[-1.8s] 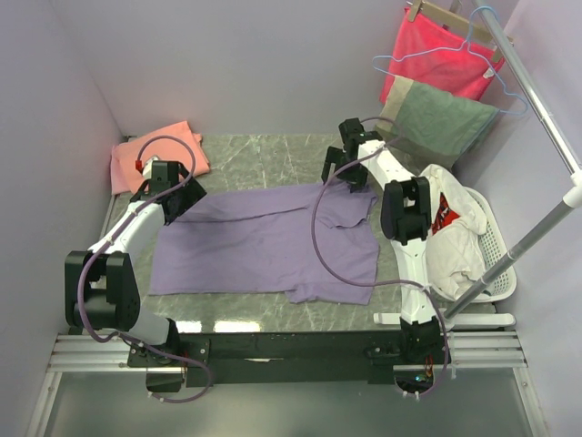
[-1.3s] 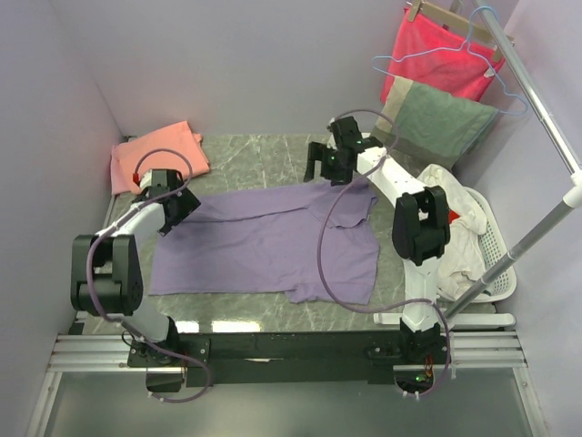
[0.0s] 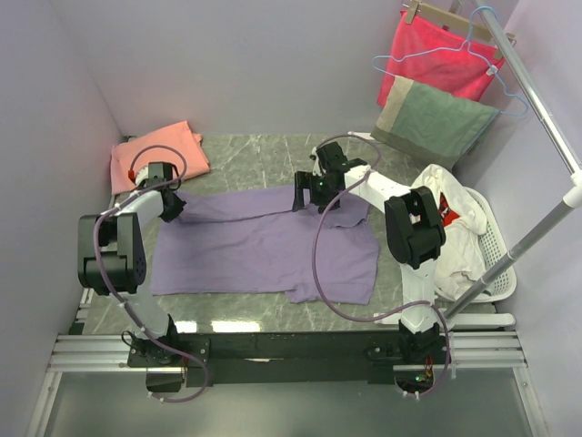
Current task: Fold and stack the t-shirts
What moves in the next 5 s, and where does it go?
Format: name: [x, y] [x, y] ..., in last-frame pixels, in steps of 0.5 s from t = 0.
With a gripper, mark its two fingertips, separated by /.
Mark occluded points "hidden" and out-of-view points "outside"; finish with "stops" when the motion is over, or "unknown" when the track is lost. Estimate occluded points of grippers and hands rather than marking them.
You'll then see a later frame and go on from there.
robot's left gripper: [175, 214]/[176, 214] [164, 221]/[172, 213] [162, 226]/[171, 215] [181, 214]/[188, 207] [184, 198]/[190, 191] [179, 216]/[200, 196] [173, 265]/[193, 242] [175, 266]/[196, 244] [177, 268]/[198, 245] stops
robot's right gripper: [294, 210]/[318, 211] [296, 215]/[320, 217] [296, 215]/[320, 216] [297, 213]/[321, 215] [308, 204]/[332, 209] [327, 220]/[353, 225] [315, 281]/[340, 288] [304, 292]/[329, 300] [310, 291]/[322, 296] [323, 291]/[323, 291] [326, 274]/[326, 274]

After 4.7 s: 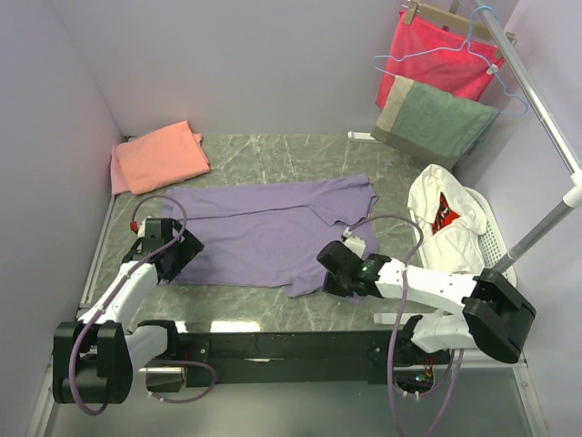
robot's left gripper: [179, 270]/[201, 248] [180, 270]/[201, 249] [180, 267]/[202, 246] [178, 267]/[199, 246] [177, 268]/[199, 246] [177, 268]/[199, 247] [174, 262]/[196, 240] [173, 266]/[195, 243] [180, 279]/[201, 253] [172, 290]/[189, 262] [175, 287]/[178, 282]
robot's right gripper: [326, 288]/[326, 288] [326, 260]/[326, 260] [318, 224]/[334, 224] [333, 256]/[348, 258] [329, 262]/[341, 266] [334, 263]/[334, 263] [344, 274]/[344, 274] [349, 307]/[349, 307] [345, 307]/[345, 307] [340, 293]/[340, 293] [341, 286]/[341, 286]

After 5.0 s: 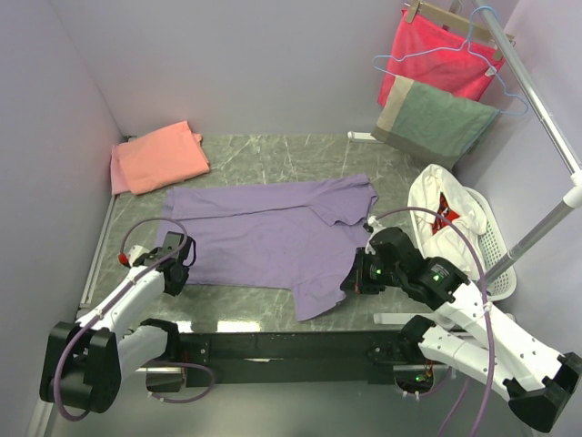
purple t-shirt: [272, 239] [272, 239] [272, 239] [272, 239] [272, 239] [272, 239] [273, 237] [273, 233] [272, 230] stops
robot's left gripper: [176, 286]/[178, 283] [170, 290]/[179, 272] [171, 287]/[176, 277] [170, 287]/[175, 276] [170, 284]/[175, 271] [173, 280]/[176, 275] [175, 275]/[175, 275] [171, 258]/[173, 256] [174, 241]/[177, 239] [174, 235]/[185, 227] [175, 253]/[193, 239]
robot's right gripper: [341, 286]/[341, 286] [345, 282]/[345, 282] [344, 283]/[344, 283] [343, 283]/[343, 283] [342, 283]/[342, 283] [342, 282]/[342, 282] [351, 272]/[351, 272] [353, 253]/[353, 253] [354, 231]/[354, 231] [354, 213]/[354, 213] [353, 212]/[353, 212]

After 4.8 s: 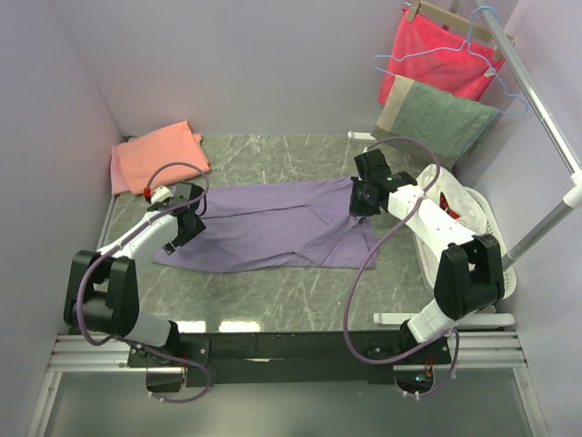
robot's left gripper: [172, 248]/[192, 233] [177, 259]/[194, 247] [185, 255]/[190, 251] [181, 264]/[190, 256] [179, 269]/[188, 260] [183, 267]/[183, 267] [180, 244]/[182, 243] [170, 248]/[191, 233] [178, 224]/[202, 205] [193, 227]/[218, 211] [195, 229]/[219, 213]
robot's right gripper: [354, 213]/[354, 213] [355, 212]/[355, 212] [357, 213]/[357, 213] [356, 215]/[356, 215] [355, 215]/[355, 215] [356, 216]/[356, 216] [362, 210]/[362, 210] [360, 208]/[369, 209] [334, 204]/[346, 207] [311, 242]/[322, 246] [313, 244]/[324, 249]

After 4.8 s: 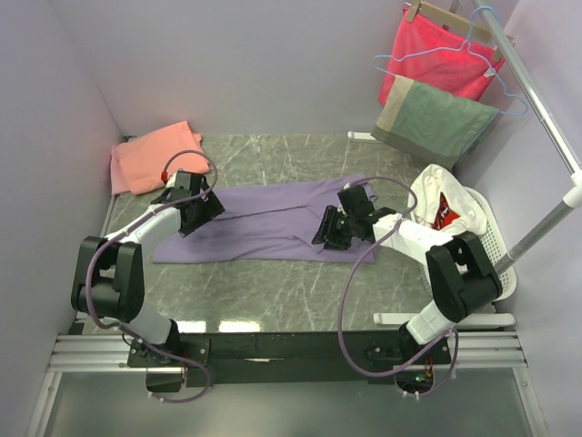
purple t-shirt: [269, 222] [269, 222] [269, 222] [269, 222] [269, 222] [269, 222] [278, 228] [283, 236] [280, 238] [275, 236] [268, 235]
robot's left gripper: [195, 228]/[219, 212] [195, 230]/[220, 214] [195, 232]/[220, 216] [196, 232]/[220, 217] [199, 214]/[224, 198] [206, 225]/[230, 211] [240, 244]/[263, 233] [259, 279]/[286, 270] [271, 196]/[299, 193] [312, 197]/[334, 198] [288, 170]/[309, 168]
robot's right gripper: [312, 242]/[323, 246] [312, 246]/[322, 250] [317, 239]/[317, 239] [296, 194]/[312, 198] [328, 196]/[351, 203] [323, 202]/[345, 208] [301, 185]/[323, 189] [288, 176]/[309, 180] [327, 158]/[354, 162] [318, 234]/[345, 236] [283, 265]/[308, 263]

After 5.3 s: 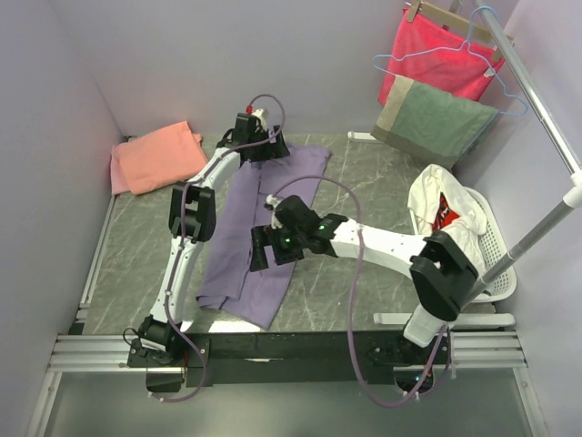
purple t-shirt: [262, 232] [260, 229] [261, 230] [277, 233] [284, 235] stops
robot's left gripper: [267, 159]/[289, 155] [260, 156]/[282, 153] [256, 155]/[278, 152] [255, 164]/[277, 159] [262, 127]/[284, 123] [254, 159]/[277, 155] [252, 165]/[274, 161] [263, 164]/[263, 164] [262, 150]/[262, 150] [245, 158]/[269, 152] [254, 163]/[276, 157]
robot's right gripper: [251, 268]/[275, 263] [253, 296]/[278, 291] [267, 292]/[294, 289] [295, 293]/[324, 289] [312, 238]/[342, 240] [326, 216]/[356, 220] [319, 219]/[348, 223] [318, 224]/[347, 228] [319, 228]/[347, 232] stops

